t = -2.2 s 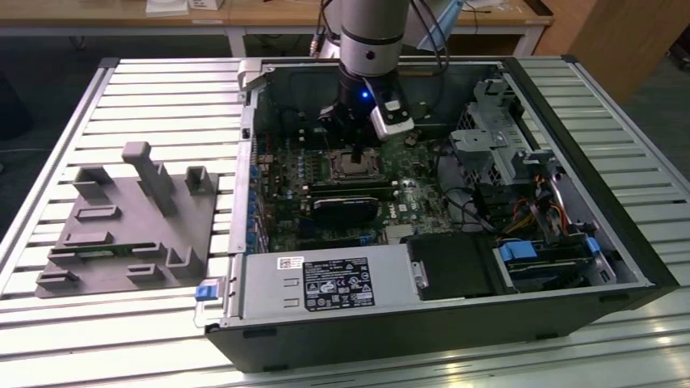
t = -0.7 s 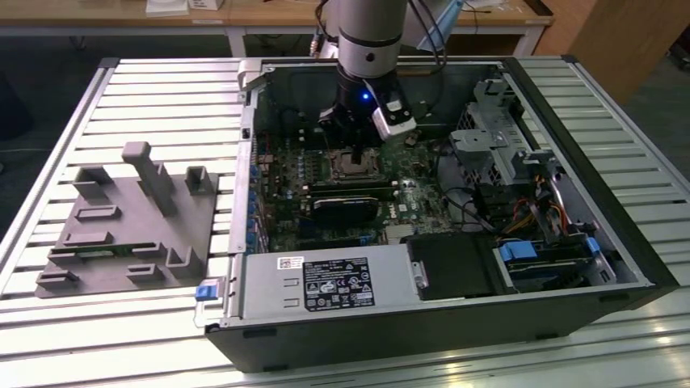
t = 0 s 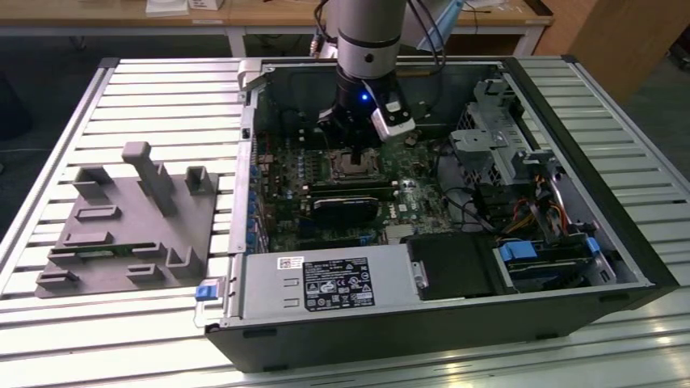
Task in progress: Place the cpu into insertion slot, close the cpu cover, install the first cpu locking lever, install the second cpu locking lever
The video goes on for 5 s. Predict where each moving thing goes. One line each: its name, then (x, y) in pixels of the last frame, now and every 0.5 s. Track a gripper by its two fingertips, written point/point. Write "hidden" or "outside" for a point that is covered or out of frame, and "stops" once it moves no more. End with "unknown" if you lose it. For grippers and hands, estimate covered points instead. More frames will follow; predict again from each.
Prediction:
gripper: (357, 168)/(357, 168) (357, 168)/(357, 168) (357, 168)/(357, 168) (357, 169)/(356, 169) (351, 169)/(351, 169) (347, 169)/(347, 169) (342, 170)/(341, 170) (337, 170)/(337, 170) (337, 169)/(336, 169) (337, 165)/(336, 165) (337, 161)/(336, 161)

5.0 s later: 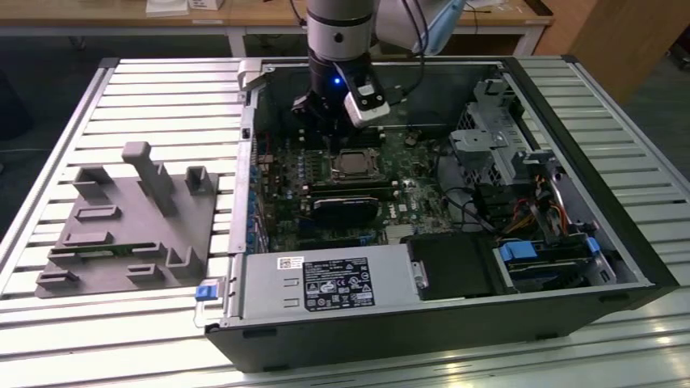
gripper: (337, 161)/(336, 161) (337, 158)/(337, 158) (337, 158)/(336, 158) (333, 158)/(333, 158) (327, 159)/(327, 159) (325, 159)/(325, 159) (323, 157)/(323, 157) (318, 153)/(318, 153) (315, 146)/(315, 146) (314, 140)/(314, 140) (314, 136)/(313, 136)

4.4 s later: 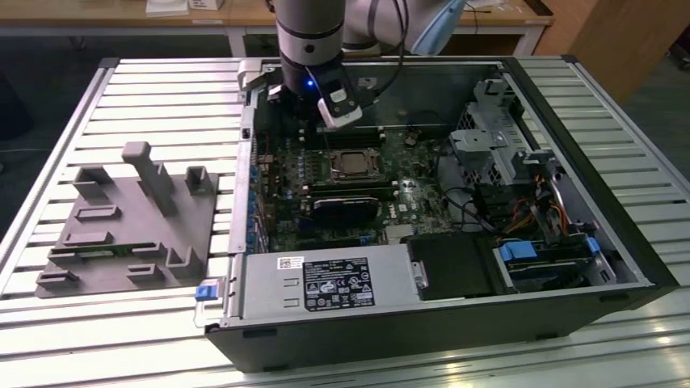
metal cpu locking lever: (327, 141) (327, 141) (327, 141) (328, 140) (332, 139) (340, 139) (344, 140) stops
gripper: (314, 141)/(314, 141) (314, 136)/(313, 136) (314, 136)/(313, 136) (315, 135)/(315, 135) (321, 135)/(321, 135) (331, 134)/(330, 134) (339, 134)/(339, 134) (342, 134)/(342, 134) (345, 135)/(345, 135) (349, 136)/(349, 136) (353, 136)/(352, 136)

